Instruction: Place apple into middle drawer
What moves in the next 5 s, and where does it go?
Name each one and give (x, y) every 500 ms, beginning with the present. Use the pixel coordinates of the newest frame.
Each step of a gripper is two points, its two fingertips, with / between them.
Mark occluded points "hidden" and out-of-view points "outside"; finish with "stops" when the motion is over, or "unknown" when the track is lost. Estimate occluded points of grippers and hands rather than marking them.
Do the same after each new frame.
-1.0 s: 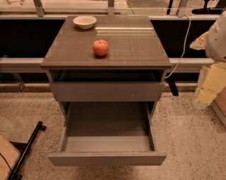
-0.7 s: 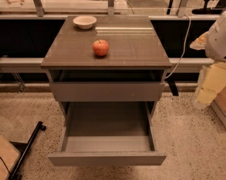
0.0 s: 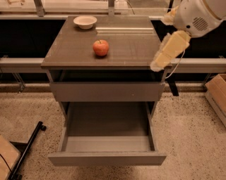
red apple: (101, 48) (101, 48) (101, 48) (101, 48) (101, 48) (101, 48) (100, 47) (104, 45) (108, 43) (117, 44) (123, 66)
yellow-fingered robot gripper: (155, 68)/(162, 20) (140, 49)/(147, 5) (125, 46)/(133, 9) (110, 53)/(119, 23) (95, 59)/(105, 37) (91, 57)/(100, 39) (91, 54)/(97, 40) (97, 52)/(101, 42) (102, 50)/(107, 40) (112, 54)/(117, 41) (119, 78)/(123, 61)

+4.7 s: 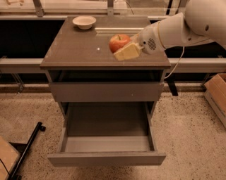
red apple: (120, 45) (124, 77) (121, 96) (113, 108) (106, 115) (104, 117) (102, 121) (100, 126) (99, 128) (99, 128) (96, 131)
yellow-fingered robot gripper: (115, 56)/(120, 41) (121, 90)/(125, 71) (117, 108)/(121, 90) (108, 119)/(113, 104) (101, 123)/(106, 111) (100, 126)/(104, 114) (98, 129)/(102, 118) (96, 133)/(100, 122) (96, 135)/(99, 125) (95, 135)/(99, 125) (93, 138)/(96, 128)

